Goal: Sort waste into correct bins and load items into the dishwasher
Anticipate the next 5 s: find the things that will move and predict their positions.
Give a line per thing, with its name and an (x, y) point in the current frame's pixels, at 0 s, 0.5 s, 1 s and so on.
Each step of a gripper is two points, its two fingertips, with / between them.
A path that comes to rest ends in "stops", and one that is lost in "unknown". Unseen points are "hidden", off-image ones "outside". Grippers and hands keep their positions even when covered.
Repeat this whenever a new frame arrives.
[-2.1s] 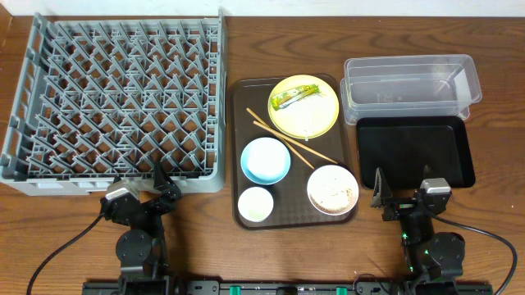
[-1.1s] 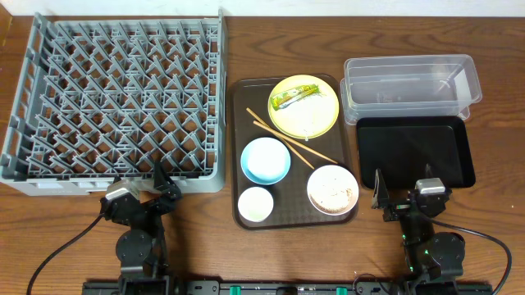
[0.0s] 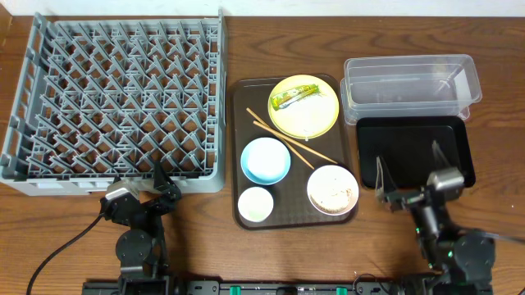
green and yellow snack wrapper: (294, 96) (294, 96) (294, 96) (294, 96) (294, 96) hidden (291, 105) (310, 78) (381, 59) (382, 70) (383, 79)
crumpled white napkin: (308, 113) (308, 113) (308, 113) (308, 113) (308, 113) (308, 113) (302, 115) (319, 88) (386, 75) (386, 90) (386, 101)
robot's right gripper: (380, 150)/(430, 137) (359, 94)/(403, 75) (315, 66)/(351, 51) (284, 75)/(314, 61) (273, 79)/(311, 84) (280, 104)/(314, 113) (298, 108)/(298, 108) (328, 60)/(328, 60) (396, 63)/(396, 63) (386, 70)/(398, 90) (385, 25)/(419, 49)

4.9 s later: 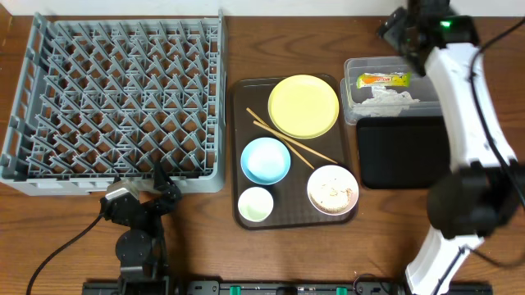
pale pink bowl: (332, 189) (332, 189) (332, 189) (332, 189) (334, 177) (336, 165) (385, 143) (399, 140) (405, 133) (405, 134) (401, 139)
rice food scraps: (333, 193) (333, 193) (333, 193) (333, 193) (335, 181) (336, 169) hidden hidden (402, 164) (406, 165) (409, 164)
robot's right gripper: (389, 30)/(417, 58) (334, 87)/(373, 90) (306, 156)/(342, 148) (304, 203)/(320, 195) (315, 210)/(315, 210) (314, 198)/(314, 198) (365, 137)/(365, 137) (382, 143)/(382, 143) (394, 130)/(394, 130) (401, 133)/(401, 133) (401, 133)/(401, 133)

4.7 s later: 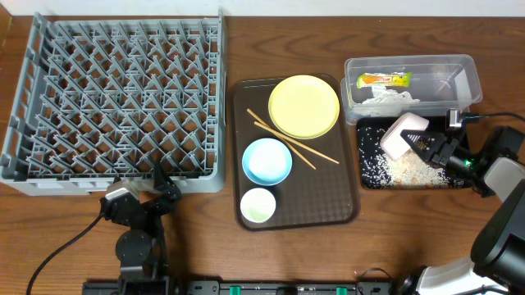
pale pink bowl: (404, 136) (399, 142) (394, 140) (388, 138) (344, 160) (333, 171) (328, 181) (325, 186) stops
white cup: (258, 205) (258, 205) (258, 205) (258, 205) (258, 205) (258, 205) (258, 205) (258, 205) (258, 205) (260, 206) (271, 186)
robot's right gripper: (400, 133)/(400, 133) (401, 133)/(401, 133) (400, 134)/(400, 134) (387, 128)/(387, 128) (321, 156)/(321, 156) (313, 175)/(313, 175) (307, 194)/(308, 194) (301, 192)/(309, 189) (267, 189)/(282, 181) (271, 203)/(272, 202) (278, 174)/(278, 174)

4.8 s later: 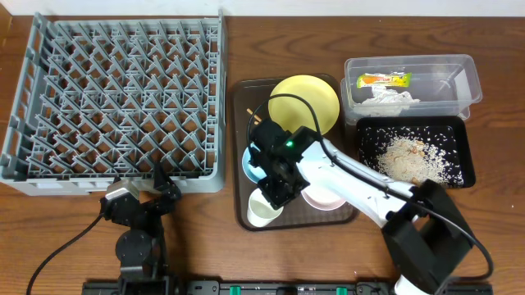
white cup: (264, 207) (280, 155) (291, 112) (282, 104) (274, 102) (262, 110) (250, 121) (249, 120) (243, 120) (242, 124) (242, 126)
robot's left gripper: (116, 174)/(155, 161) (135, 167)/(172, 160) (160, 120)/(193, 114) (224, 124)/(227, 99) (239, 135)/(239, 115) (241, 142)/(241, 123) (242, 144)/(241, 131) (242, 142)/(241, 133) (241, 134)/(241, 131) stops
robot's right gripper: (273, 202)/(273, 202) (309, 116)/(309, 116) (306, 107)/(306, 107) (303, 97)/(303, 97) (276, 95)/(276, 95) (268, 101)/(268, 101) (252, 112)/(252, 112) (250, 113)/(250, 113) (248, 113)/(248, 113) (249, 118)/(249, 118) (247, 119)/(247, 119)

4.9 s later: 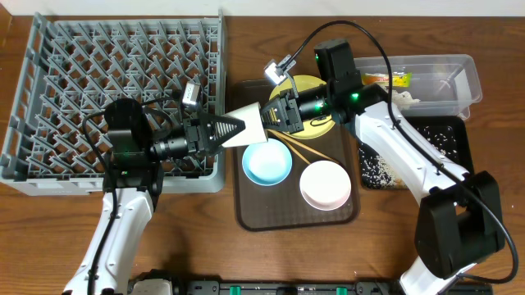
white cup: (242, 126) (244, 127) (243, 123) (232, 119) (213, 120) (195, 141) (188, 155) (192, 159) (195, 162) stops
robot's left gripper: (240, 130)/(241, 128) (240, 131)/(241, 129) (239, 128)/(240, 126) (225, 121)/(230, 115) (197, 126)/(214, 114) (170, 145)/(197, 137) (170, 149)/(196, 142) (180, 150)/(206, 145) (177, 151)/(209, 146) (210, 132)/(243, 133) (226, 142)/(258, 142)
robot's right gripper: (247, 119)/(247, 119) (248, 122)/(248, 122) (247, 123)/(251, 119) (305, 83)/(311, 82) (298, 86)/(309, 85) (294, 100)/(321, 98) (315, 87)/(354, 79) (318, 88)/(357, 81) stops

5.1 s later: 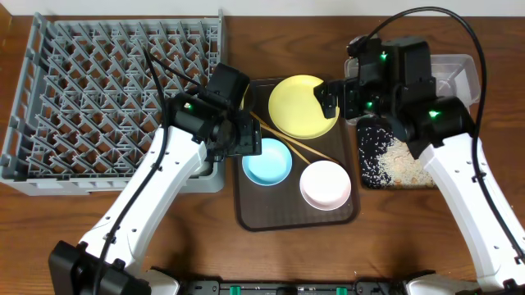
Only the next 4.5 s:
light blue bowl: (267, 161) (267, 161) (267, 161) (267, 161) (267, 161) (267, 161) (268, 162) (270, 167) (252, 131) (235, 118)
robot's left gripper: (225, 142)/(257, 141) (227, 143)/(257, 142) (232, 155)/(260, 156) (237, 156)/(257, 159) (241, 154)/(258, 156) (242, 158)/(256, 159) (249, 163)/(257, 164) (249, 166)/(250, 166) (227, 118)/(228, 118) (201, 94)/(202, 94)

